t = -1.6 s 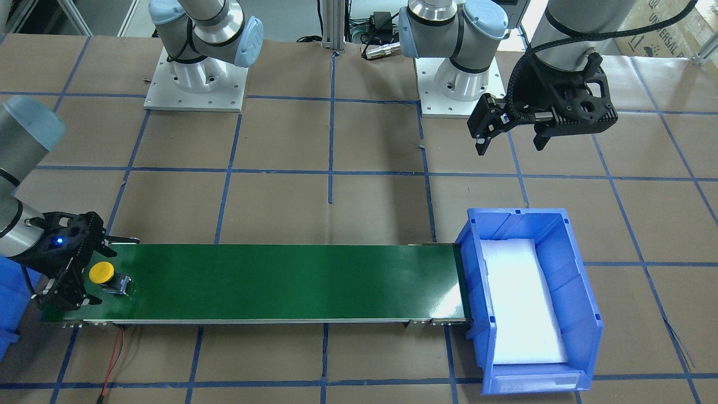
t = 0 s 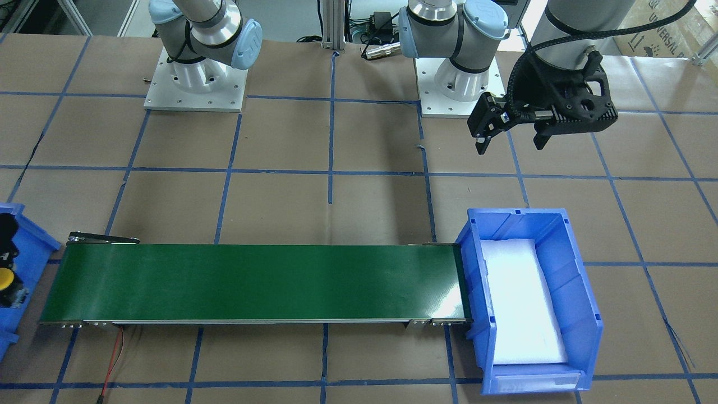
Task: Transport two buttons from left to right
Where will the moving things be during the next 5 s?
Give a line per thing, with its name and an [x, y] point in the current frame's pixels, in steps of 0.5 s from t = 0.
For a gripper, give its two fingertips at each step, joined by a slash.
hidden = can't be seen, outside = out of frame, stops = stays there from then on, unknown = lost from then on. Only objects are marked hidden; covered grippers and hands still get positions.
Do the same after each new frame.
robot's right gripper: [27, 286]/[16, 305] outside outside outside outside outside outside [11, 193]/outside [107, 171]/[48, 208] [181, 167]/[117, 186] [210, 171]/[149, 173]

